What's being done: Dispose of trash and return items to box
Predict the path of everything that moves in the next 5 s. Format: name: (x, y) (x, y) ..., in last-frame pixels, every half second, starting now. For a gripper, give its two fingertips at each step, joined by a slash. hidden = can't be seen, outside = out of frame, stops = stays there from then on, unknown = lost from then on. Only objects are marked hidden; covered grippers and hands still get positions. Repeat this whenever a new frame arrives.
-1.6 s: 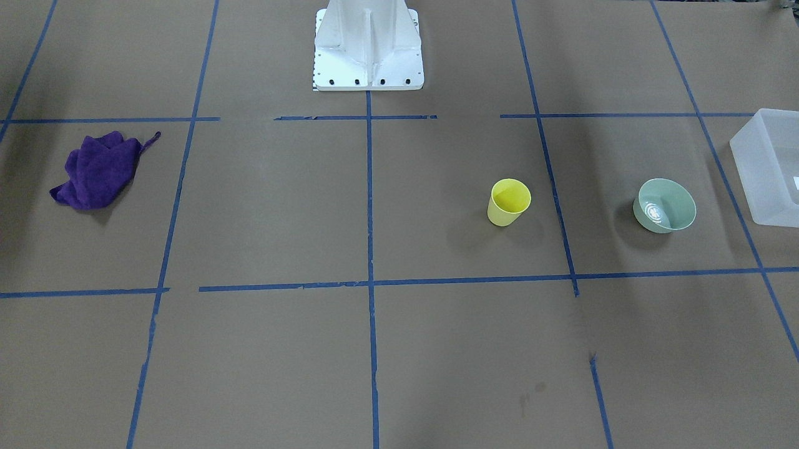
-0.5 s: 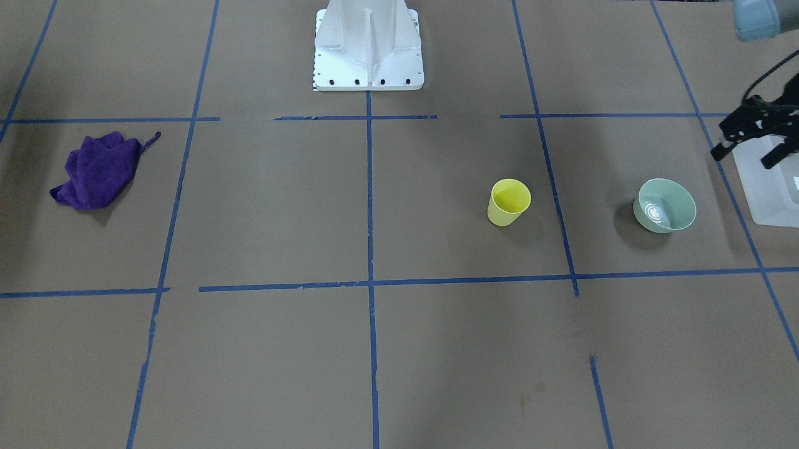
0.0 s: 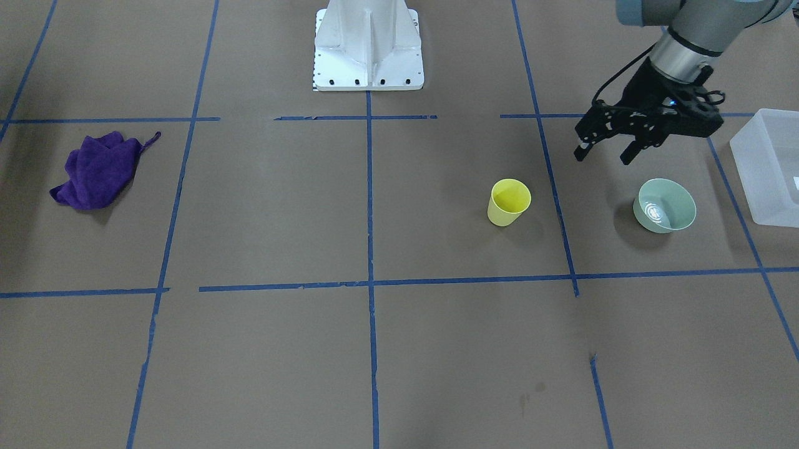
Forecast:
yellow cup: (508, 202) (508, 202) (508, 202) (507, 197) (505, 186) (509, 177) (589, 179) (670, 180) hidden hidden hidden
robot's left gripper: (620, 163)/(577, 160) (565, 190)/(523, 191) (548, 194)/(508, 196) (536, 196)/(505, 197) (517, 195)/(515, 195) (521, 173)/(520, 173) (564, 167)/(562, 167) (687, 178)/(685, 178) outside outside outside
robot's right gripper: outside outside outside outside outside outside (26, 176)/outside (90, 169)/(45, 168) (109, 178)/(70, 178) (96, 178)/(93, 178) (74, 156)/(71, 156)

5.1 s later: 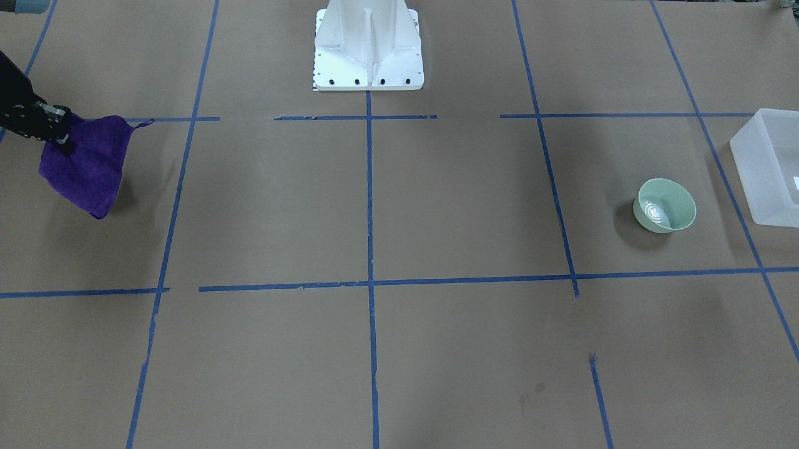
yellow cup: hidden hidden hidden (798, 171) (791, 167) (782, 167) (773, 171) stops
purple cloth: (89, 163) (44, 132) (4, 104) hidden hidden hidden hidden hidden hidden hidden hidden
robot's left gripper: outside outside outside outside outside outside/(798, 165) outside/(789, 166) outside outside (798, 197)/(757, 190) (784, 202)/(742, 196)
robot's right gripper: (71, 151)/(68, 151) (34, 125)/(31, 125) outside outside outside outside outside outside outside outside outside

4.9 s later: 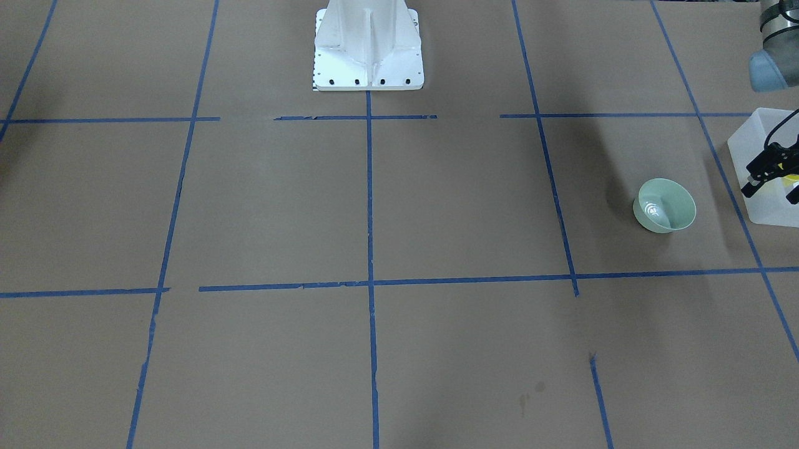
pale green bowl: (664, 206) (664, 206) (664, 206) (662, 201) (653, 182) (667, 163) (715, 161) (771, 164) hidden hidden hidden
robot's left gripper: (787, 201)/(746, 195) (746, 204)/(708, 199) (712, 205)/(677, 201) (691, 208)/(682, 207) (671, 190)/(670, 189) (682, 170)/(681, 170) (717, 169)/(716, 169) (797, 171)/(796, 170) outside outside outside

